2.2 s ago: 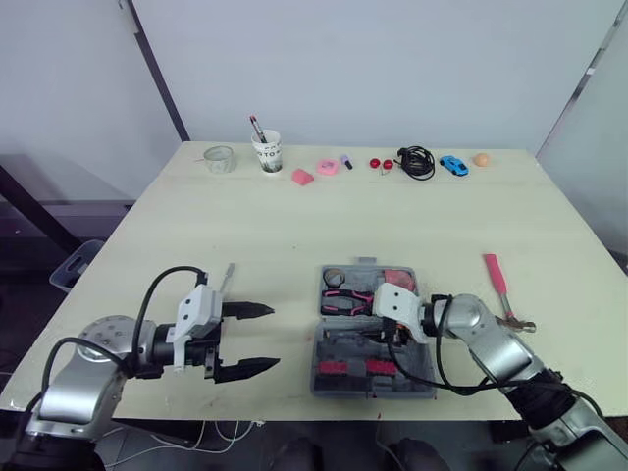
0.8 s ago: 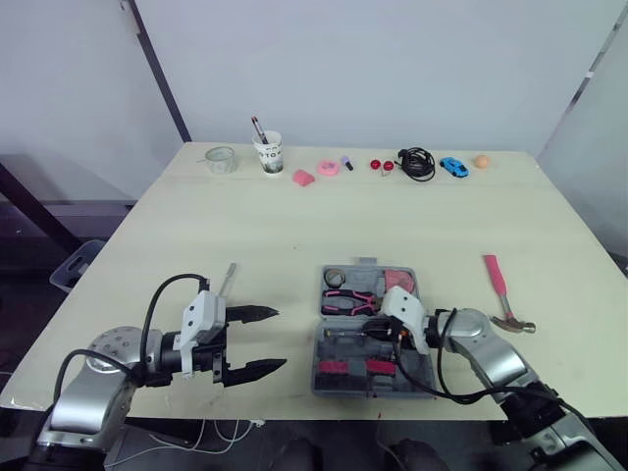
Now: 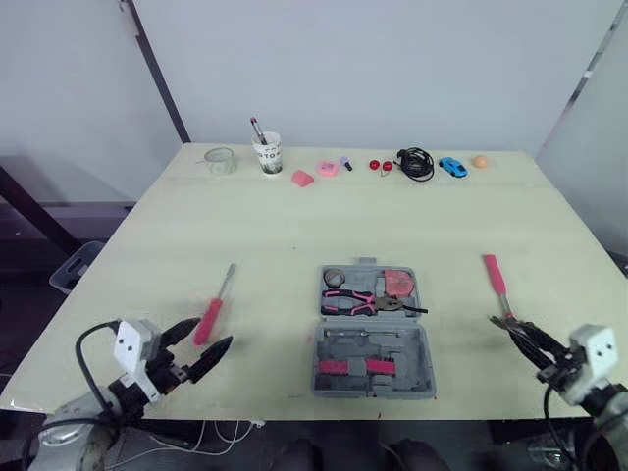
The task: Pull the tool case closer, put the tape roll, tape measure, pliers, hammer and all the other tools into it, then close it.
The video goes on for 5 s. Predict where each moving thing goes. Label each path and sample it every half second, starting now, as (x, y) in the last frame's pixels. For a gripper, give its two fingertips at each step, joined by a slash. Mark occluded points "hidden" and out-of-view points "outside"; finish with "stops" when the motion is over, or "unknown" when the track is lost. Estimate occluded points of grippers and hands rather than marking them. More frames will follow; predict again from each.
pink-handled hammer: (501, 293) (501, 293) (501, 293) (501, 293) (500, 293) (494, 291) (494, 278) (427, 291) (376, 330) (372, 340) (369, 345)
left gripper: (200, 318)/(233, 337) (171, 356)/(206, 369) (189, 330)/(220, 350) (258, 285)/(277, 323) (299, 274)/(307, 322) (313, 272)/(317, 325) (318, 276)/(320, 329) (301, 289)/(297, 343) (280, 304)/(272, 359) (274, 311)/(264, 366) (281, 314)/(270, 368)
right gripper: (506, 325)/(517, 322) (539, 368)/(578, 362) (531, 348)/(570, 340) (492, 300)/(527, 291) (487, 297)/(514, 291) (492, 299)/(502, 294) (492, 286)/(501, 282) (433, 297)/(437, 290) (389, 334)/(391, 325) (380, 341)/(382, 334) (377, 346)/(379, 339)

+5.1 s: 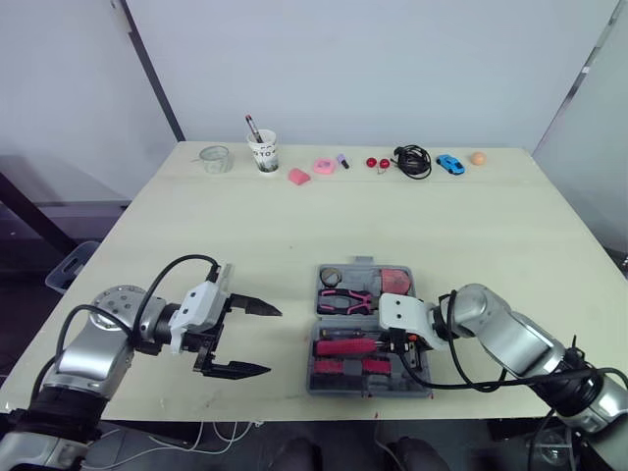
left gripper: (283, 314)/(271, 369) (283, 316)/(271, 372) (284, 317)/(273, 373) (283, 316)/(273, 371) (256, 302)/(263, 345) (218, 309)/(241, 337) (173, 339)/(207, 354) (168, 333)/(205, 343) (186, 306)/(223, 312) (200, 300)/(228, 305) (210, 302)/(227, 304)
right gripper: (377, 346)/(378, 339) (374, 351)/(375, 343) (364, 346)/(365, 340) (363, 347)/(364, 342) (410, 319)/(413, 315) (465, 322)/(479, 313) (520, 359)/(553, 343) (512, 358)/(542, 337) (458, 350)/(473, 309) (434, 351)/(442, 301) (428, 352)/(436, 302)

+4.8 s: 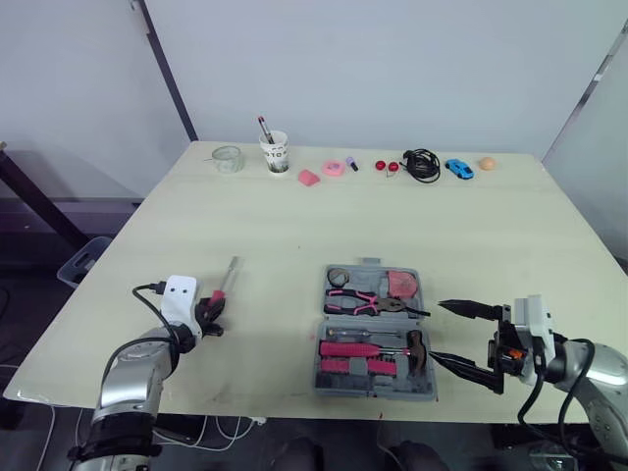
pink-handled screwdriver: (217, 298) (223, 305) (229, 311) (238, 315) (239, 316) (240, 316) (241, 317) (271, 325) (309, 335) (338, 348) (352, 363)
left gripper: (208, 299)/(225, 301) (213, 305)/(230, 309) (219, 311)/(235, 316) (225, 314)/(249, 323) (225, 311)/(263, 319) (230, 310)/(260, 316) (237, 310)/(254, 314) (271, 317)/(281, 324) (312, 326)/(318, 338) (342, 338)/(345, 353) (357, 355)/(358, 370)
right gripper: (429, 353)/(438, 303) (426, 351)/(434, 301) (423, 348)/(431, 299) (423, 348)/(431, 300) (423, 348)/(432, 299) (423, 346)/(432, 297) (423, 344)/(432, 296) (431, 348)/(438, 299) (441, 354)/(445, 303) (449, 361)/(450, 309) (452, 370)/(451, 317)

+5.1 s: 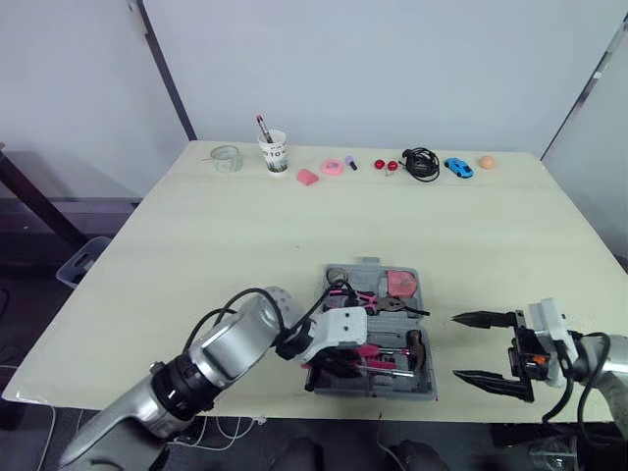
pink-handled screwdriver: (355, 366) (367, 378) (372, 381) stops
left gripper: (360, 358)/(361, 374) (372, 369)/(373, 385) (378, 371)/(379, 388) (380, 370)/(382, 391) (383, 360)/(384, 383) (383, 357)/(382, 369) (375, 375)/(374, 381) (373, 361)/(372, 367) (337, 323)/(341, 334) (266, 311)/(283, 329) (206, 335)/(235, 353)
right gripper: (452, 372)/(451, 319) (458, 386)/(455, 330) (458, 389)/(456, 333) (457, 389)/(455, 333) (457, 388)/(455, 332) (456, 386)/(455, 331) (454, 384)/(454, 330) (450, 370)/(455, 320) (455, 341)/(471, 304) (485, 336)/(510, 311) (521, 363)/(551, 340)

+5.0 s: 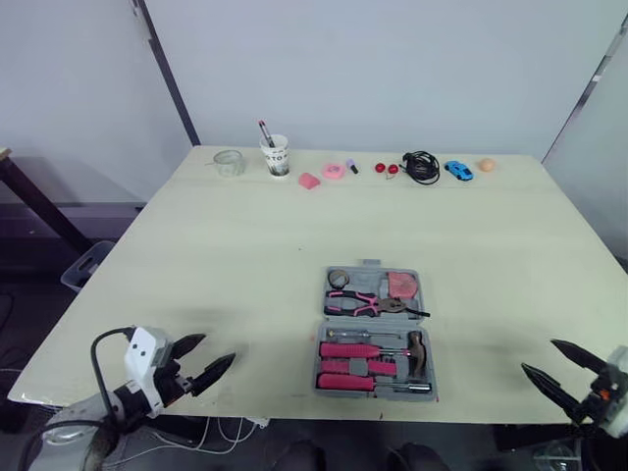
pink-handled hammer: (370, 350) (370, 350) (370, 350) (370, 350) (370, 350) (370, 350) (370, 351) (372, 353) (373, 355) (373, 363) (372, 365)
pink-handled screwdriver: (370, 384) (370, 384) (370, 384) (370, 384) (370, 384) (370, 384) (370, 384) (370, 386) (370, 388) (371, 397) (371, 400)
grey tool case: (372, 333) (372, 333) (372, 333) (372, 333) (372, 333) (372, 333) (372, 333) (374, 334) (375, 336) (375, 344) (374, 347)
clear tester screwdriver: (361, 334) (361, 334) (361, 334) (361, 334) (361, 334) (361, 334) (361, 334) (362, 335) (362, 337) (362, 344) (361, 347)
left gripper: (206, 335)/(235, 353) (202, 334)/(232, 353) (242, 313)/(263, 339) (272, 309)/(285, 330) (295, 314)/(301, 325) (313, 319)/(314, 322) (321, 320)/(321, 323) (325, 319)/(324, 322) (328, 319)/(327, 322) (327, 328)/(326, 331) (326, 331)/(325, 334)
right gripper: (521, 363)/(551, 340) (535, 382)/(565, 357) (483, 353)/(506, 324) (451, 338)/(467, 314) (434, 331)/(440, 321) (423, 328)/(424, 325) (422, 328)/(422, 325) (419, 328)/(420, 325) (417, 329)/(418, 326) (418, 334)/(419, 331) (419, 337)/(420, 334)

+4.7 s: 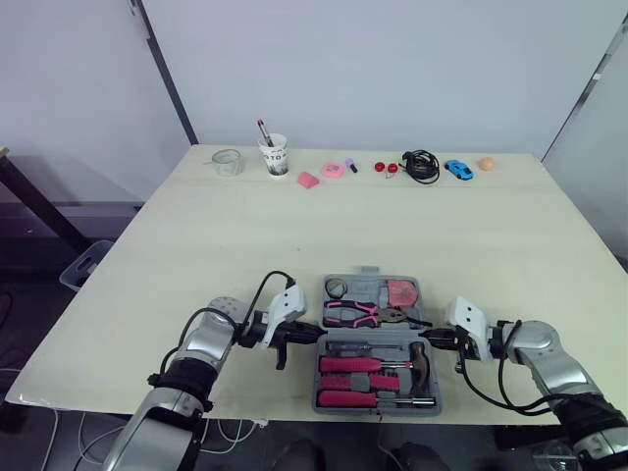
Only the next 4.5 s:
grey tool case: (375, 346) (374, 347) (373, 347) (372, 347) (372, 347) (372, 347) (371, 346) (371, 343) (373, 351) (376, 368)
left gripper: (327, 331)/(326, 334) (326, 331)/(325, 334) (325, 331)/(324, 334) (321, 332)/(321, 335) (331, 346)/(331, 350) (347, 368)/(346, 371) (347, 372)/(346, 376) (346, 374)/(345, 378) (322, 376)/(321, 380) (286, 376)/(286, 380)
right gripper: (418, 336)/(419, 333) (420, 337)/(421, 335) (423, 339)/(424, 336) (434, 333)/(437, 328) (433, 312)/(444, 299) (409, 300)/(424, 290) (394, 294)/(410, 291) (389, 286)/(406, 285) (403, 302)/(409, 294) (422, 333)/(412, 314)

